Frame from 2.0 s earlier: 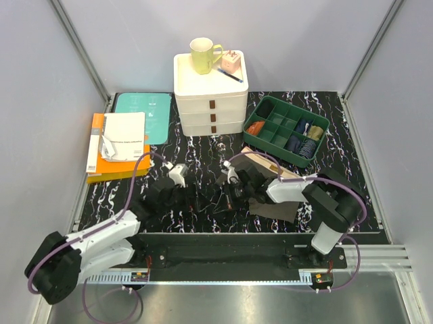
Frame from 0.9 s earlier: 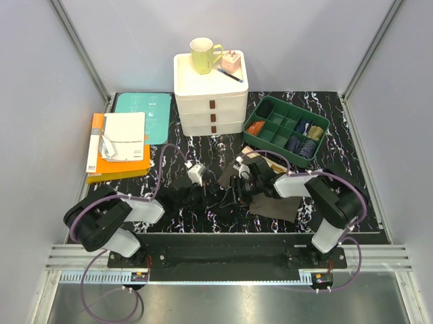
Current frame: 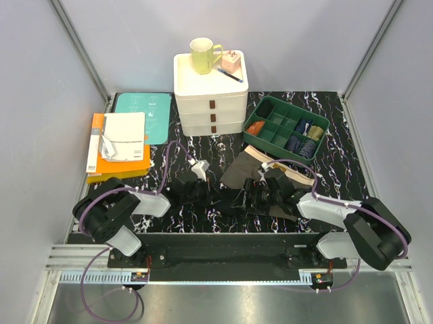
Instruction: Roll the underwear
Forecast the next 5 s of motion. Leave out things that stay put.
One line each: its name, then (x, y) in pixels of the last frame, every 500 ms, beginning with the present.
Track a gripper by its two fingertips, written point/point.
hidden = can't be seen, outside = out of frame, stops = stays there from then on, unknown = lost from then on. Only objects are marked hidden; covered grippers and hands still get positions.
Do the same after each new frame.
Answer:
black underwear: (224, 202) (224, 202) (220, 202) (214, 202) stops
robot's left gripper: (222, 198)/(222, 198) (221, 199)/(221, 199) (211, 202)/(211, 202) (188, 208)/(201, 204) (190, 207)/(202, 202) (194, 203)/(203, 198) (201, 199)/(201, 199) (207, 198)/(207, 198) (208, 201)/(208, 201) (208, 202)/(208, 202) (205, 202)/(206, 202)
robot's right gripper: (232, 206)/(246, 211) (229, 205)/(241, 209) (227, 206)/(227, 206) (218, 204)/(218, 204) (217, 204)/(217, 204) (216, 204)/(216, 204) (214, 203)/(219, 204) (215, 207)/(226, 201) (206, 214)/(216, 202) (207, 220)/(215, 207) (209, 211)/(210, 210)

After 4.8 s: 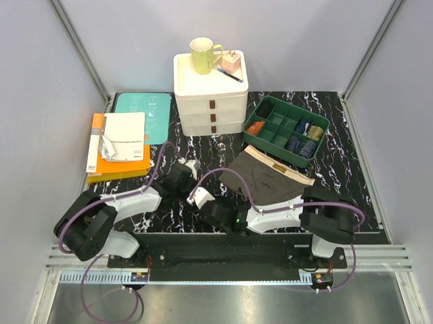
black underwear: (212, 202) (211, 202) (212, 202) (214, 202) (218, 203) (221, 204) (223, 205) (225, 205) (225, 204) (226, 204) (229, 200)
robot's left gripper: (207, 202)/(207, 202) (190, 204)/(204, 202) (185, 204)/(199, 202) (192, 200)/(204, 200) (203, 200)/(212, 199) (213, 198)/(213, 198) (215, 197)/(215, 197) (216, 197)/(216, 197) (216, 197)/(216, 197) (216, 198)/(216, 198) (205, 189)/(218, 191)
robot's right gripper: (210, 212)/(212, 209) (209, 214)/(210, 212) (215, 208)/(216, 208) (217, 206)/(218, 206) (216, 206)/(217, 207) (216, 206)/(218, 206) (218, 202)/(229, 204) (222, 204)/(235, 204) (219, 204)/(230, 205) (220, 206)/(223, 206) (226, 204)/(226, 204)

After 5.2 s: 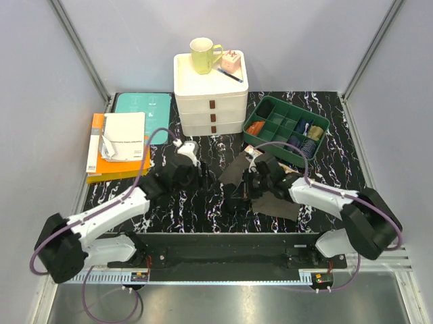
black underwear: (231, 198) (260, 161) (280, 137) stops
gray-brown underwear with beige waistband: (267, 183) (267, 183) (267, 183) (267, 183) (267, 183) (267, 183) (267, 183) (267, 183) (266, 183) (261, 183) (232, 184)
robot's left gripper: (195, 179)/(212, 181) (162, 159)/(185, 156) (156, 158)/(179, 157) (155, 158)/(178, 156) (154, 161)/(177, 159) (153, 160)/(176, 159) (152, 160)/(175, 159) (152, 163)/(175, 162) (156, 163)/(179, 163) (148, 159)/(172, 160) (147, 159)/(171, 159)
robot's right gripper: (234, 196)/(234, 196) (276, 136)/(276, 136) (285, 131)/(285, 131) (283, 135)/(283, 135) (281, 141)/(281, 141) (276, 135)/(286, 140) (274, 112)/(288, 118) (247, 132)/(260, 136) (234, 158)/(246, 160) (225, 161)/(237, 163) (190, 177)/(201, 176)

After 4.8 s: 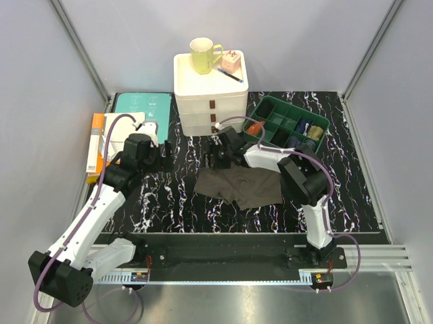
gray-brown underwear with beige waistband: (242, 182) (218, 187) (215, 191) (214, 190) (217, 179) stops
robot's left gripper: (147, 159)/(172, 160) (146, 159)/(171, 159) (151, 163)/(174, 161) (154, 169)/(177, 165) (157, 193)/(179, 187) (164, 198)/(182, 190) (166, 197)/(183, 189) (167, 197)/(183, 188) (167, 198)/(183, 191) (172, 197)/(180, 193) (176, 193)/(177, 193)
robot's right gripper: (201, 168)/(213, 168) (183, 202)/(192, 198) (204, 184)/(217, 181) (221, 174)/(235, 174) (220, 164)/(232, 163) (211, 208)/(220, 201) (218, 222)/(226, 215) (220, 225)/(227, 219) (221, 223)/(222, 222) (219, 223)/(220, 223) (219, 223)/(219, 223)

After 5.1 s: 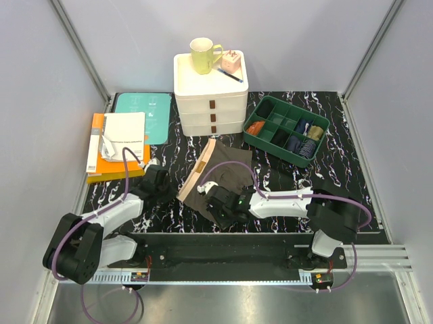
gray-brown underwear with beige waistband: (217, 179) (217, 181) (216, 182) (216, 182) (216, 182) (211, 188) (211, 183) (213, 179) (215, 176) (217, 174) (219, 171)
robot's left gripper: (177, 193)/(177, 193) (174, 194)/(174, 194) (169, 200)/(177, 195) (172, 198)/(178, 194) (174, 196)/(174, 196) (168, 198)/(168, 198) (169, 188)/(169, 188) (177, 173)/(177, 173) (189, 155)/(189, 155) (196, 149)/(196, 149) (198, 147)/(198, 147)
robot's right gripper: (219, 224)/(219, 224) (217, 225)/(217, 225) (217, 226)/(217, 226) (217, 226)/(217, 226) (216, 227)/(216, 227) (210, 234)/(210, 234) (210, 211)/(210, 211) (229, 185)/(229, 185) (237, 171)/(237, 171) (245, 166)/(245, 166) (246, 163)/(246, 163)

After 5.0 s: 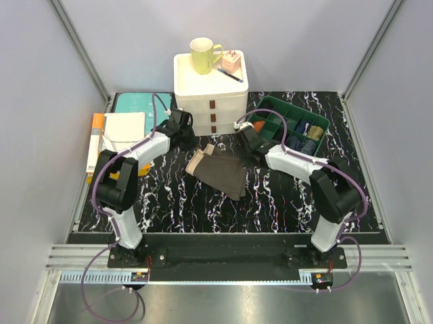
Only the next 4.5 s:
gray-brown underwear with beige waistband: (219, 171) (220, 170) (221, 169) (221, 169) (223, 177) (231, 196) (229, 197) (228, 198) (224, 199) (221, 200)
robot's left gripper: (198, 147)/(198, 147) (200, 147)/(200, 147) (194, 148)/(207, 142) (205, 154)/(218, 149) (208, 179)/(221, 175) (210, 186)/(229, 184) (209, 168)/(228, 168) (207, 178)/(225, 178) (195, 199)/(213, 197) (190, 209)/(205, 207)
robot's right gripper: (246, 163)/(246, 163) (246, 160)/(246, 160) (240, 154)/(252, 152) (234, 168)/(248, 168) (240, 181)/(252, 184) (245, 192)/(257, 197) (251, 205)/(264, 211) (247, 206)/(260, 213) (234, 184)/(248, 189) (236, 174)/(250, 178)

